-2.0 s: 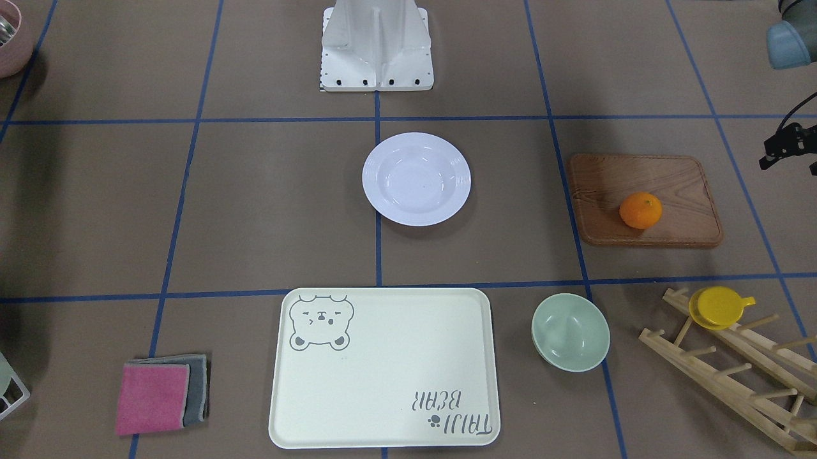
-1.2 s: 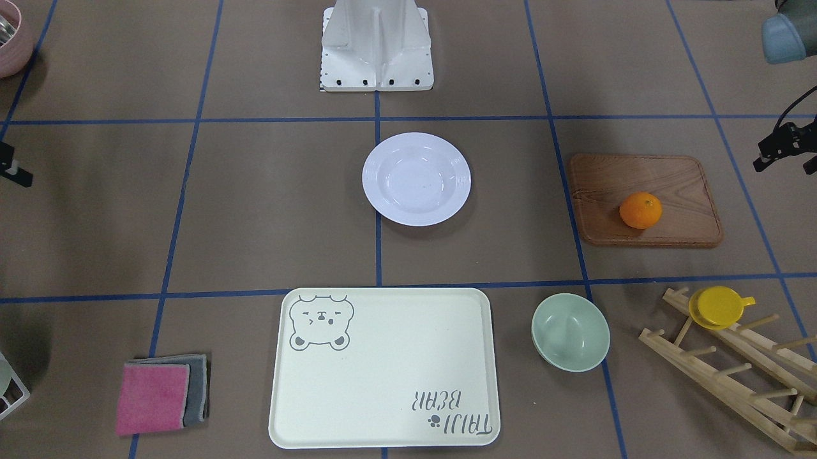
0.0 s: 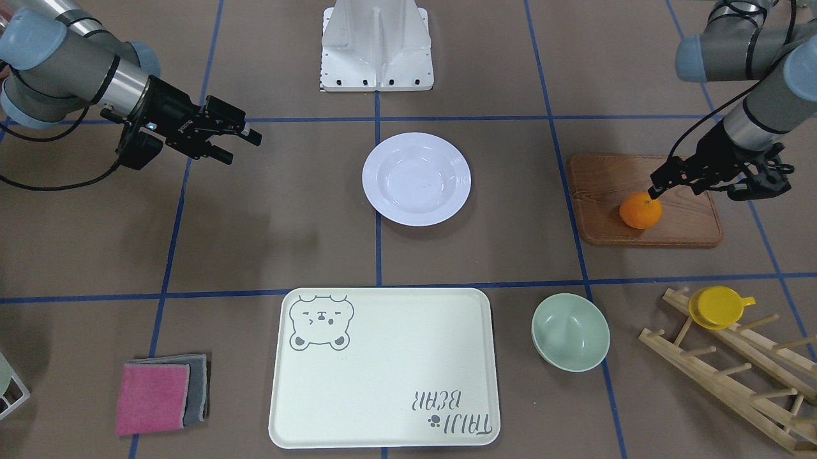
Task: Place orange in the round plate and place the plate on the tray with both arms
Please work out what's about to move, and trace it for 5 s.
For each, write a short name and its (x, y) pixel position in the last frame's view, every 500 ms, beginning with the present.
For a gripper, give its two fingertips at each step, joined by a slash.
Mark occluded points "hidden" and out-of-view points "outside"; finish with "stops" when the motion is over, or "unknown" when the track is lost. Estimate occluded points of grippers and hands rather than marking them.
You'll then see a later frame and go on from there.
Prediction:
orange: (641, 210) (641, 210) (641, 210) (641, 210) (641, 210) (625, 211) (582, 211) (520, 201) (459, 188) (448, 182) (446, 183)
robot's left gripper: (693, 191)/(653, 194) (670, 203)/(630, 208) (670, 206)/(631, 210) (664, 207)/(625, 211) (664, 211)/(625, 216) (657, 211)/(622, 215) (623, 215)/(591, 220) (524, 199)/(492, 206) (472, 184)/(441, 191) (464, 179)/(432, 185) (467, 178)/(430, 185)
robot's right gripper: (259, 143)/(232, 161) (280, 138)/(255, 156) (293, 137)/(267, 154) (297, 136)/(272, 153) (299, 135)/(274, 153) (310, 133)/(284, 152) (328, 143)/(304, 162) (360, 155)/(338, 172) (372, 162)/(349, 177) (382, 165)/(358, 179) (391, 168)/(367, 183)

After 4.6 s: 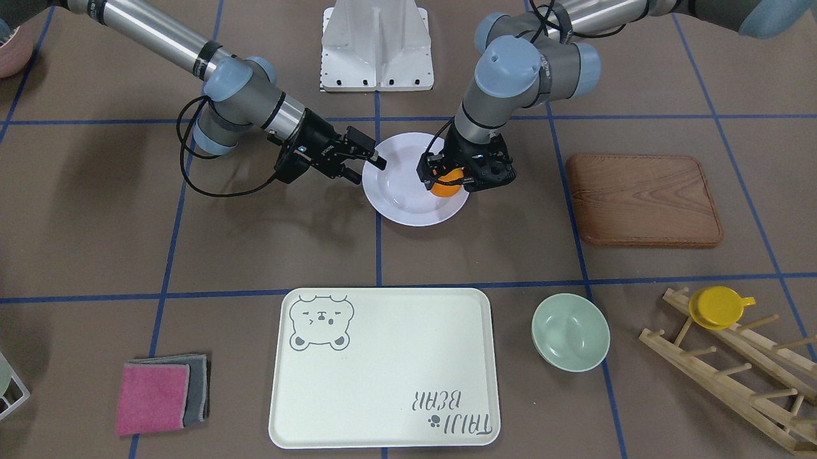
orange: (446, 181) (446, 184) (446, 186) (462, 181) (463, 185) (448, 259) (433, 336) (414, 371) (405, 372) (399, 372) (395, 370)
white round plate: (416, 179) (421, 178) (425, 177) (435, 174) (440, 172) (427, 239) (413, 310) (399, 342) (393, 343) stops
robot's left gripper: (464, 178)/(431, 185) (468, 178)/(430, 185) (475, 176)/(435, 182) (530, 176)/(487, 176) (566, 181)/(523, 180) (637, 195)/(591, 191) (663, 200)/(615, 195) stops
robot's right gripper: (385, 167)/(362, 181) (392, 169)/(369, 182) (400, 166)/(384, 177) (402, 164)/(398, 167) (403, 163)/(402, 164) (408, 192)/(407, 193) (379, 271)/(378, 271) (373, 301)/(372, 301) (368, 306)/(367, 305) (372, 303)/(359, 298) (369, 272)/(324, 265)

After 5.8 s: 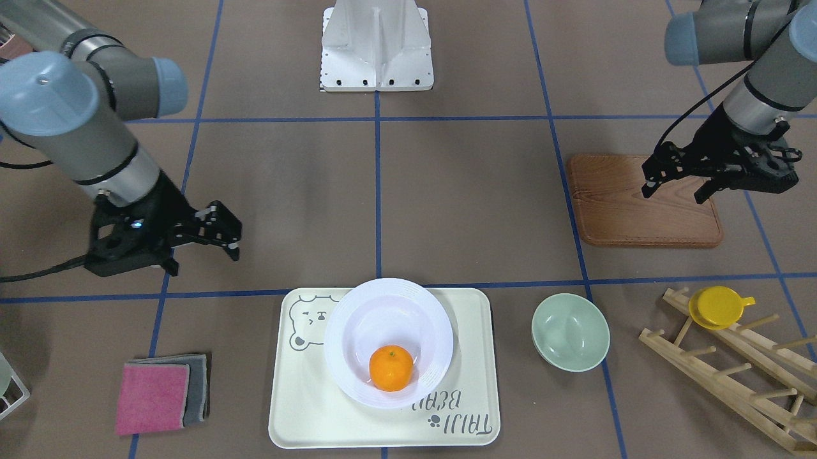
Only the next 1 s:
robot's left gripper: (699, 199)/(650, 193) (762, 198)/(710, 187) (805, 192)/(751, 179)
robot's right gripper: (218, 257)/(161, 273) (50, 241)/outside outside

